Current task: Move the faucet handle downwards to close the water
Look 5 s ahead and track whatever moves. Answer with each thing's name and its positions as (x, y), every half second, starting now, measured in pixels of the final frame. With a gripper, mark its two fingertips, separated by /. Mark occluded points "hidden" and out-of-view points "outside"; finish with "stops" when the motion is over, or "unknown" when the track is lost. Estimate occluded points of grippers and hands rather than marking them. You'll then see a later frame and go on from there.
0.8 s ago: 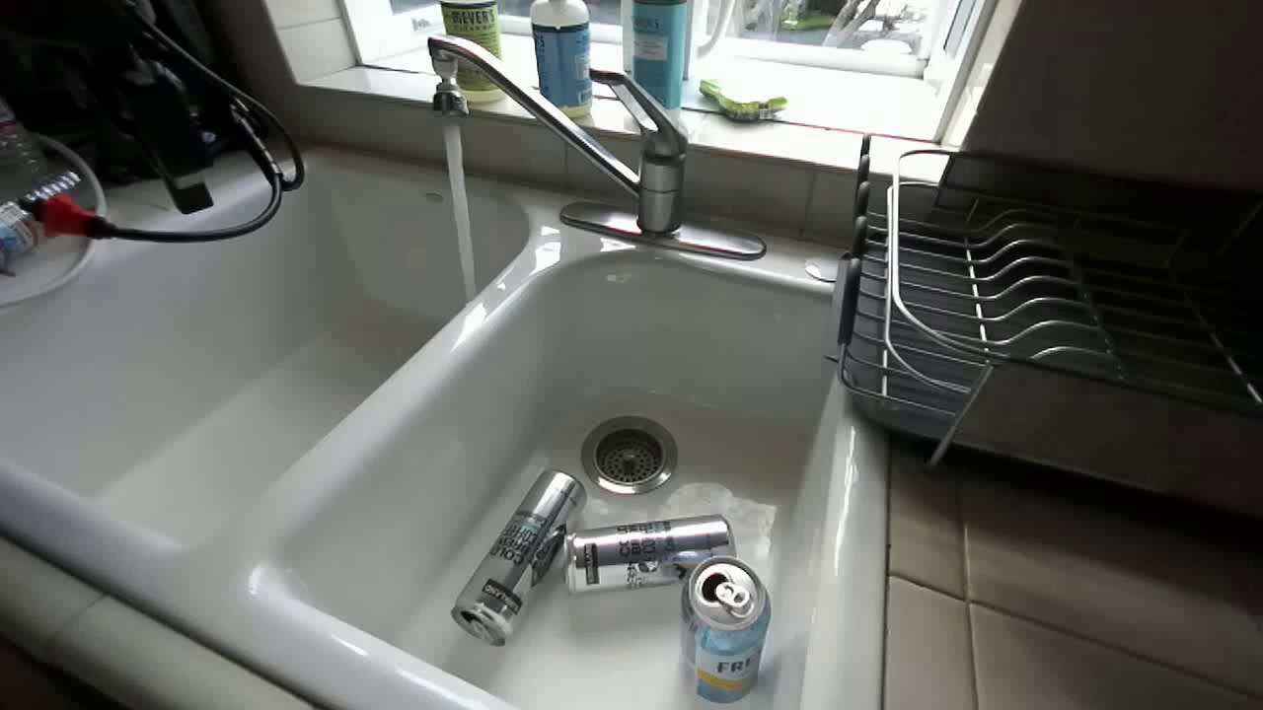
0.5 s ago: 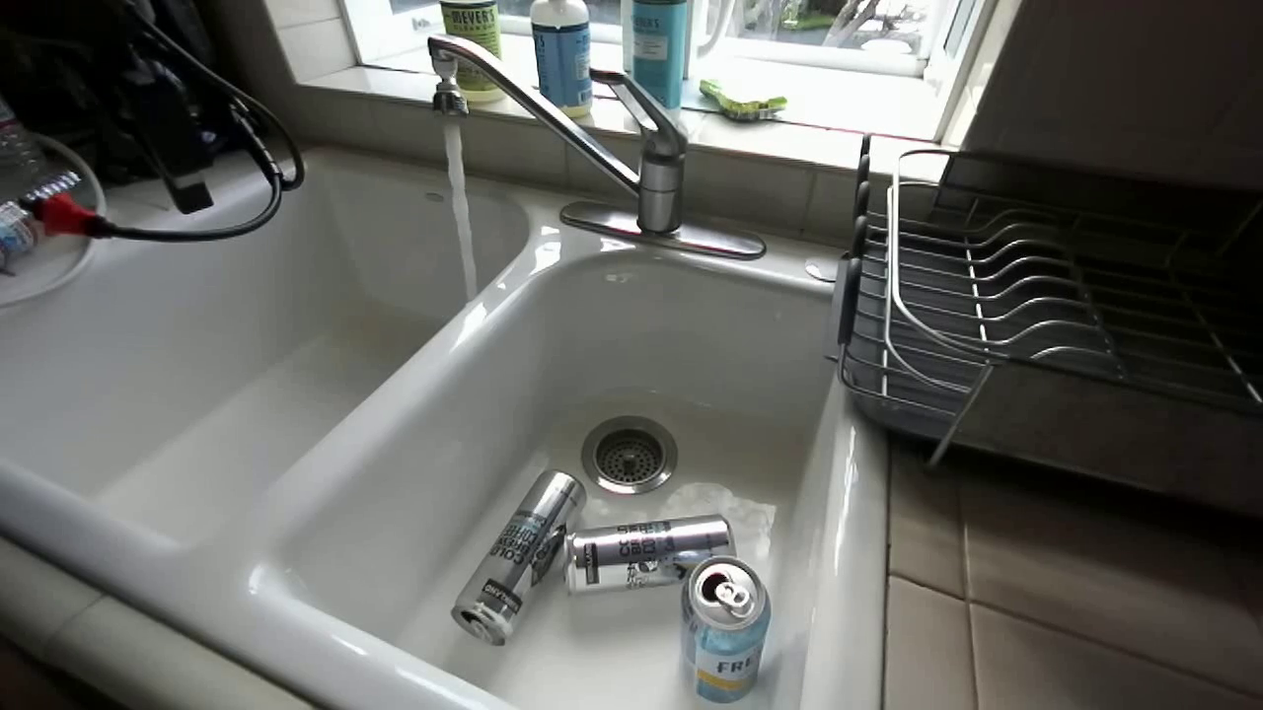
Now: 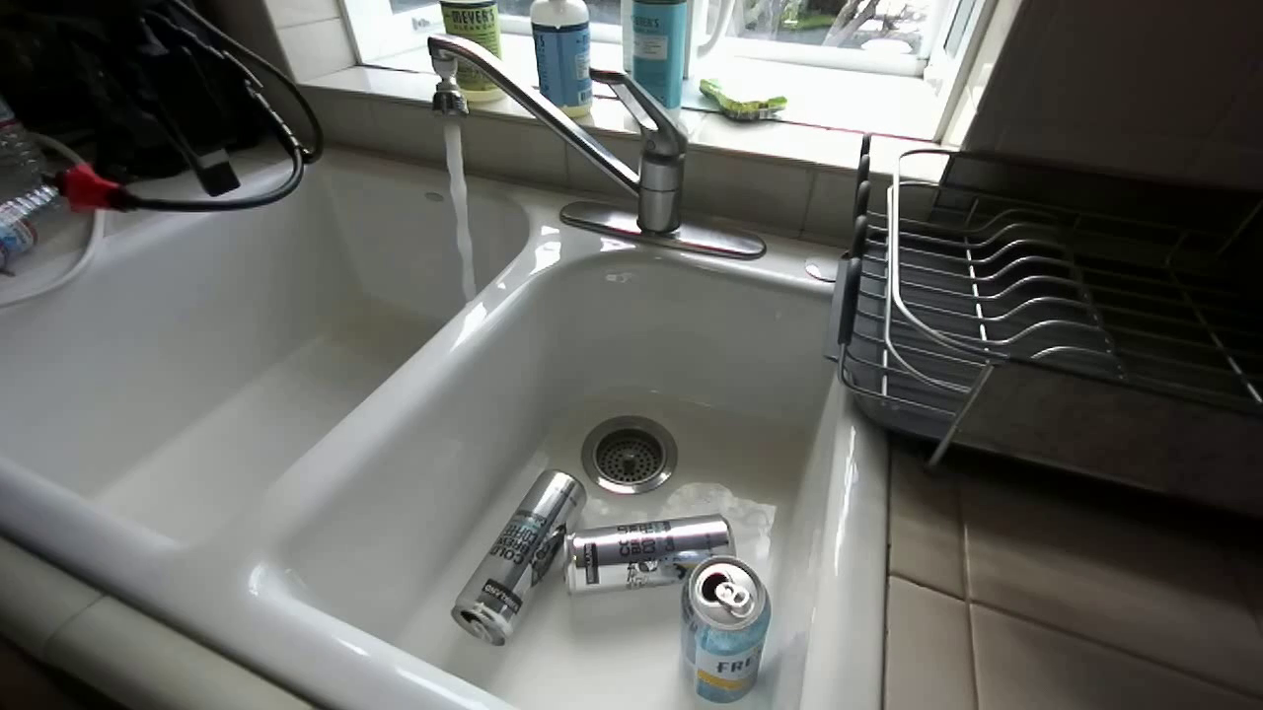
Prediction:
black robot gripper: (223, 189)/(213, 181) outside outside outside outside outside outside (629, 10)/(618, 10) (628, 57)/(616, 55) (615, 86)/(601, 82) (605, 101)/(592, 96)

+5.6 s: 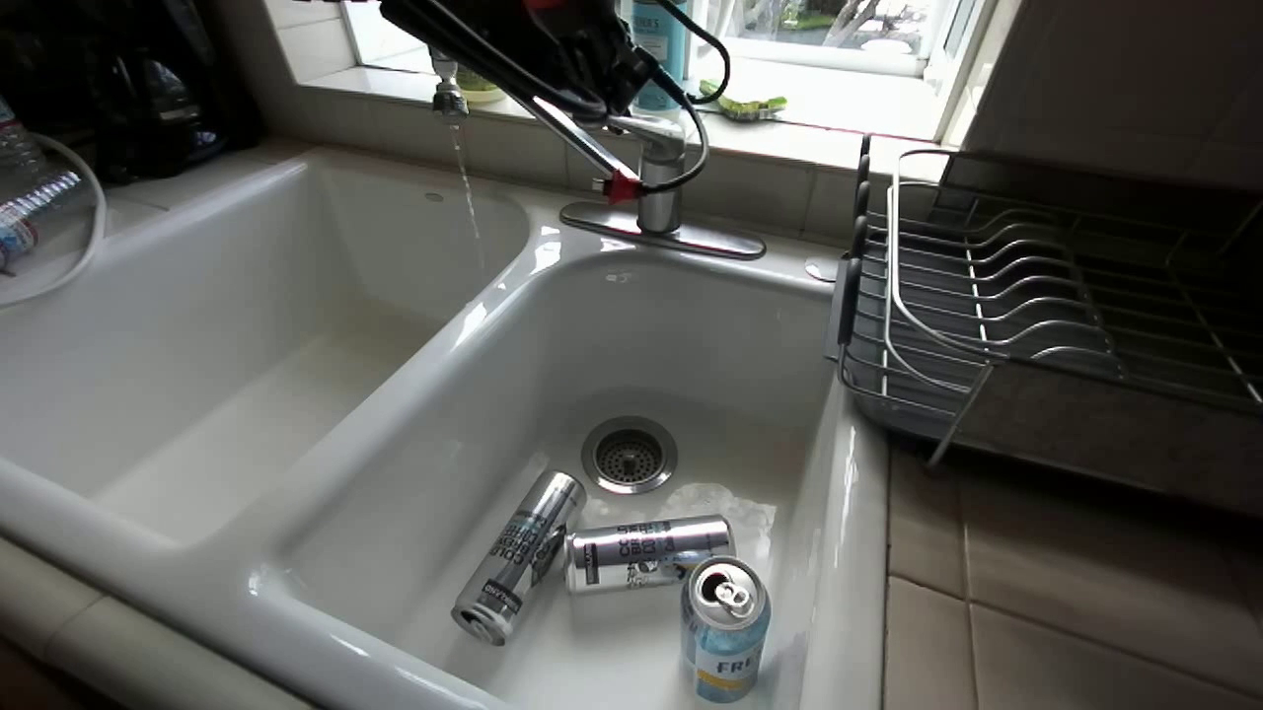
black robot gripper: (596, 116)/(584, 110) (597, 116)/(585, 110) (597, 115)/(586, 109) (596, 109)/(584, 103) (584, 81)/(572, 75) (573, 54)/(561, 48) (540, 31)/(529, 25) (450, 22)/(439, 17) (360, 13)/(350, 9) outside outside

